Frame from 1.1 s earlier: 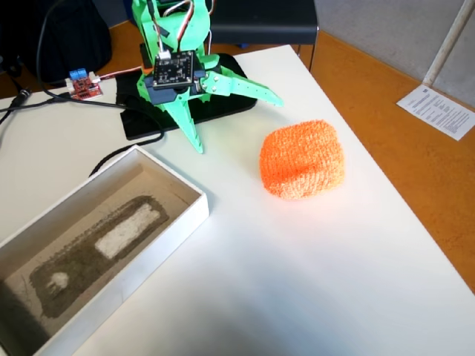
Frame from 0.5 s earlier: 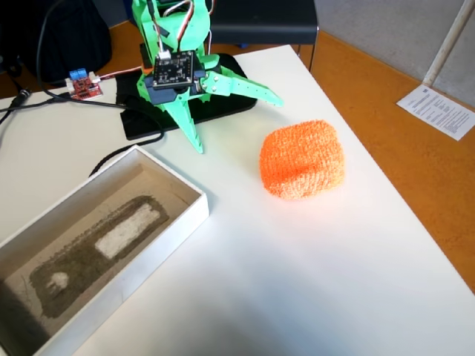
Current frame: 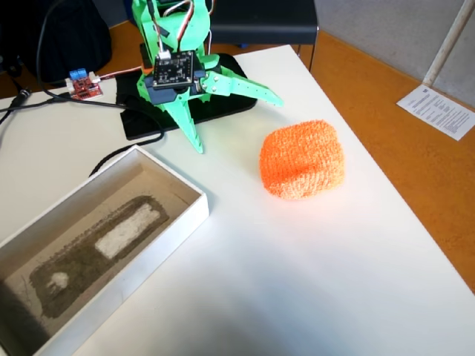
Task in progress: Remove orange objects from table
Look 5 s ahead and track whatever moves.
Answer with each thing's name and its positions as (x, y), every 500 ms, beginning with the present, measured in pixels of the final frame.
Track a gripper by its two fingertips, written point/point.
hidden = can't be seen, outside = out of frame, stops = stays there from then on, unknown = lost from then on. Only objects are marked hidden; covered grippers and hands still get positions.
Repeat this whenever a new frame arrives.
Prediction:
orange knitted sponge: (302, 159) (302, 159) (302, 159) (302, 159) (302, 159) (302, 159) (304, 160) (306, 161) (305, 161) (305, 160) (249, 159)
green robot gripper: (201, 153)/(283, 105) (201, 153)/(283, 105) (202, 153)/(283, 103) (223, 147)/(296, 83) (281, 135)/(348, 45) (270, 175)/(340, 94) (267, 191)/(337, 117) (275, 194)/(340, 129) (279, 177)/(333, 129) (283, 161)/(327, 129) (285, 151)/(323, 129)

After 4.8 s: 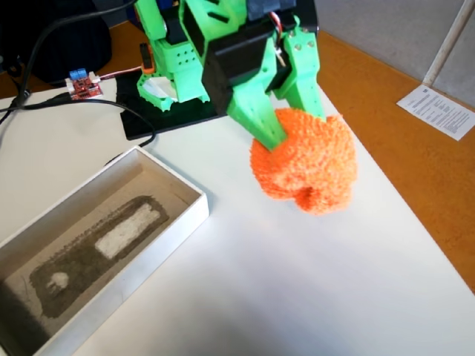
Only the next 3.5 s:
orange knitted sponge: (304, 159) (166, 158) (28, 156) (8, 164) (15, 171) (26, 178) (432, 1) (407, 50)
green robot gripper: (285, 151)/(323, 129) outside outside outside (0, 158)/(0, 166) (0, 167)/(0, 177) outside outside

